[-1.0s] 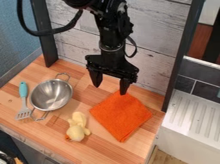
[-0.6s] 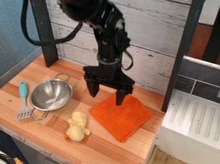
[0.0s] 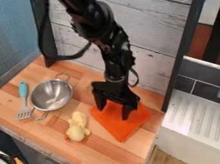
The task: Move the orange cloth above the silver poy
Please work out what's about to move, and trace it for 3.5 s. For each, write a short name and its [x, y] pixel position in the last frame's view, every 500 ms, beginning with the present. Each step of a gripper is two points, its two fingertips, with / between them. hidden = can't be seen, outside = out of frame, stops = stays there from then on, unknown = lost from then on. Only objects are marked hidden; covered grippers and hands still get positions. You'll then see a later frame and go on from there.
orange cloth: [121, 115] [119, 113] [114, 105] [103, 93] [86, 83] [66, 79] [54, 79] [54, 79]
silver pot: [51, 95] [51, 95] [51, 95] [51, 95] [49, 97] [44, 100] stops
robot gripper: [101, 110]/[125, 120] [104, 114]/[127, 124] [100, 108]/[123, 114] [91, 98]/[113, 100] [75, 89]/[96, 88] [55, 87]/[77, 84] [44, 83]/[66, 79] [41, 75]/[64, 68]

